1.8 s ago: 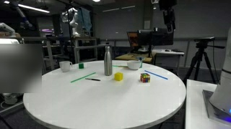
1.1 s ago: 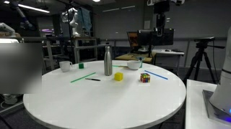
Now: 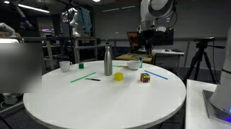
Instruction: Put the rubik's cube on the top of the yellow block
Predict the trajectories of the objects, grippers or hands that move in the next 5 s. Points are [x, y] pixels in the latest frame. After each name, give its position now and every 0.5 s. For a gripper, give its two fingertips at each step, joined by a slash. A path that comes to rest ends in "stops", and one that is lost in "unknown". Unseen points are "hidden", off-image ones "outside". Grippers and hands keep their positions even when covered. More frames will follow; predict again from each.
rubik's cube: [145, 78] [145, 78] [145, 78] [145, 78] [145, 78] [145, 78] [145, 78] [145, 78] [146, 77] [144, 69] [140, 55]
gripper: [149, 54]/[148, 56] [144, 60]/[146, 61] [143, 62]/[149, 63] [143, 64]/[149, 65] [144, 65]/[149, 68] [143, 68]/[147, 72] [143, 73]/[147, 77] [143, 77]/[148, 80] [143, 79]/[147, 81] [143, 69]/[146, 71] [140, 51]/[142, 52]

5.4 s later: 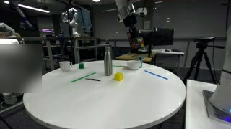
rubik's cube: [138, 43] [132, 47] [125, 50] [121, 51] [120, 52] [123, 52] [125, 59] [126, 64] [126, 67] [124, 68] [121, 69]
gripper: [138, 44]/[138, 45] [134, 48]/[131, 50] [126, 51]/[121, 52] [123, 52]/[118, 53] [122, 53]/[117, 54] [124, 53]/[119, 54] [126, 59]/[122, 61] [127, 64]/[123, 66] [128, 68]/[124, 69] [125, 68]/[121, 70] [123, 69]/[119, 71]

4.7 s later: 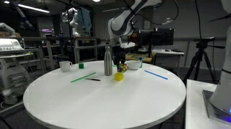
gripper: [123, 68]/[119, 70] [122, 70]/[118, 72] [122, 71]/[118, 73] [122, 71]/[118, 73] [121, 71]/[117, 73] [120, 71]/[117, 73] [121, 70]/[116, 73] [121, 67]/[116, 70] [124, 56]/[120, 59] [122, 34]/[116, 35] [123, 13]/[116, 12]

